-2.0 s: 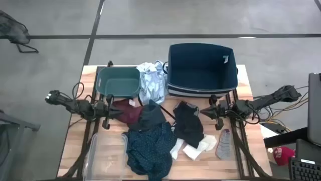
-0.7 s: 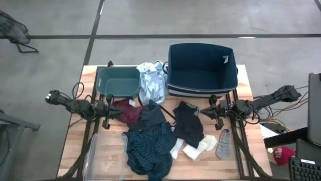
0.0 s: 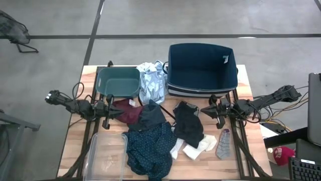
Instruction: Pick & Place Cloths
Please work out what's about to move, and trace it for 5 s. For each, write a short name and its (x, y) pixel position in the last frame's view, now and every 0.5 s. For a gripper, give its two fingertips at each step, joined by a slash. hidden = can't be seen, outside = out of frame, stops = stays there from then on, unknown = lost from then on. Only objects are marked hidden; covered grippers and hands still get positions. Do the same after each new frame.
black underwear with lettered waistband: (188, 124) (188, 124) (188, 124) (188, 124) (188, 124) (188, 124) (188, 125) (181, 122) (171, 122) (165, 119) (156, 119)
robot's left gripper: (124, 112)/(124, 113) (124, 112)/(124, 113) (124, 112)/(124, 113) (124, 112)/(124, 113) (125, 112)/(124, 113) (125, 112)/(124, 113) (124, 112)/(124, 112) (100, 94)/(100, 94) (106, 91)/(106, 91) (120, 94)/(120, 94) (134, 97)/(133, 103)
robot's right gripper: (200, 110)/(200, 110) (202, 107)/(202, 107) (203, 108)/(203, 108) (197, 112)/(197, 112) (188, 126)/(192, 123) (189, 130)/(195, 125) (189, 131)/(190, 130) (180, 122)/(180, 122) (172, 115)/(172, 115) (167, 110)/(167, 110) (156, 110)/(156, 110)

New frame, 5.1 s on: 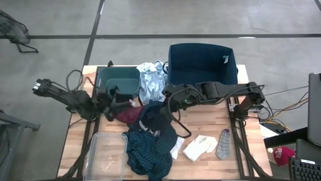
black underwear with lettered waistband: (154, 119) (147, 115) (145, 116) (143, 116) (122, 92) (102, 74) (109, 78) (113, 79) (115, 76) (120, 82) (123, 83)
robot's left gripper: (136, 98)/(135, 105) (147, 103)/(147, 113) (149, 106)/(149, 114) (145, 106)/(145, 107) (121, 80)/(121, 80) (99, 65)/(100, 65) (111, 70)/(112, 70) (112, 71)/(113, 71) (115, 67)/(116, 68) (121, 76)/(125, 77) (115, 66)/(121, 68)
robot's right gripper: (155, 109)/(155, 108) (144, 107)/(144, 107) (142, 108)/(142, 108) (144, 109)/(145, 107) (156, 109)/(160, 103) (156, 109)/(160, 103) (154, 108)/(157, 103) (153, 111)/(156, 105) (154, 116)/(157, 111) (155, 117)/(157, 113) (154, 116)/(155, 113)

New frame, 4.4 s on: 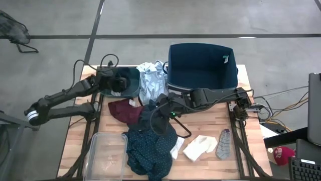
maroon underwear: (125, 111) (125, 111) (125, 111) (125, 111) (125, 111) (125, 111) (127, 111) (123, 99) (118, 83) (101, 68) (111, 82)
robot's left gripper: (120, 75)/(123, 76) (112, 65)/(119, 67) (129, 87)/(131, 90) (132, 106)/(135, 112) (132, 115)/(136, 119) (134, 115)/(135, 116) (135, 110)/(135, 111) (130, 92)/(130, 92) (113, 68)/(113, 68) (102, 57)/(103, 57) (119, 68)/(119, 69)
robot's right gripper: (155, 117)/(157, 113) (154, 116)/(156, 113) (156, 115)/(158, 112) (161, 114)/(164, 109) (161, 114)/(165, 109) (162, 113)/(164, 110) (161, 110)/(162, 108) (161, 110)/(162, 109) (161, 110)/(162, 108) (159, 110)/(161, 108) (159, 110)/(160, 109)

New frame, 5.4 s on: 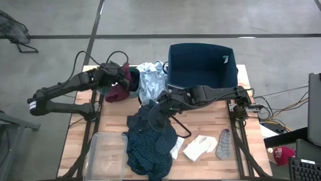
maroon underwear: (119, 86) (121, 88) (118, 72) (122, 82) stops
robot's left gripper: (124, 72)/(124, 72) (123, 75)/(123, 75) (116, 53)/(116, 54) (124, 85)/(124, 85) (122, 90)/(124, 91) (125, 81)/(131, 84) (132, 82)/(135, 85) (130, 81)/(128, 86) (134, 82)/(133, 87) stops
robot's right gripper: (159, 111)/(160, 110) (159, 112)/(160, 110) (159, 111)/(160, 111) (160, 111)/(160, 111) (158, 111)/(158, 110) (157, 110)/(157, 110) (152, 116)/(155, 110) (150, 120)/(152, 115) (155, 116)/(159, 112) (154, 114)/(156, 112) (150, 114)/(150, 114)

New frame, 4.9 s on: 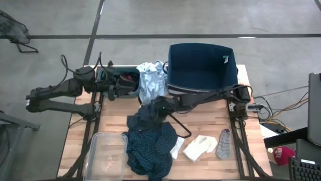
dark gray underwear: (147, 117) (151, 112) (149, 107) (147, 107) (137, 99) (122, 81) (117, 82) (118, 83) stops
robot's left gripper: (135, 83)/(134, 88) (137, 92)/(135, 97) (148, 95)/(147, 100) (150, 96)/(149, 99) (142, 91)/(142, 92) (119, 68)/(120, 68) (118, 70)/(119, 70) (122, 78)/(124, 79) (120, 69)/(127, 72) (135, 81)/(138, 87) (148, 116)/(149, 126)
robot's right gripper: (152, 116)/(152, 116) (150, 100)/(150, 100) (143, 94)/(143, 94) (140, 94)/(140, 94) (143, 93)/(143, 93) (144, 102)/(145, 98) (143, 104)/(146, 100) (144, 105)/(146, 101) (144, 106)/(146, 101) (147, 106)/(149, 102) (152, 99)/(154, 93)

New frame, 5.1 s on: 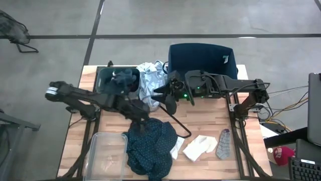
navy dotted shirt: (150, 148) (150, 148) (150, 148) (150, 148) (151, 143) (149, 128) (145, 113) (147, 110) (148, 110) (156, 97) (174, 72)
robot's left gripper: (150, 121)/(151, 130) (153, 133)/(154, 142) (152, 135)/(153, 143) (153, 138)/(153, 138) (153, 129)/(153, 130) (146, 108)/(146, 109) (141, 91)/(141, 91) (150, 91)/(150, 91) (158, 99)/(158, 100) (147, 93)/(146, 95) (143, 88)/(140, 96)
robot's right gripper: (152, 98)/(154, 93) (152, 99)/(154, 94) (152, 103)/(154, 98) (153, 105)/(154, 101) (157, 108)/(158, 104) (162, 111)/(162, 109) (155, 114)/(157, 108) (145, 108)/(150, 97) (145, 104)/(146, 101) (154, 87)/(154, 87) (177, 53)/(177, 53)

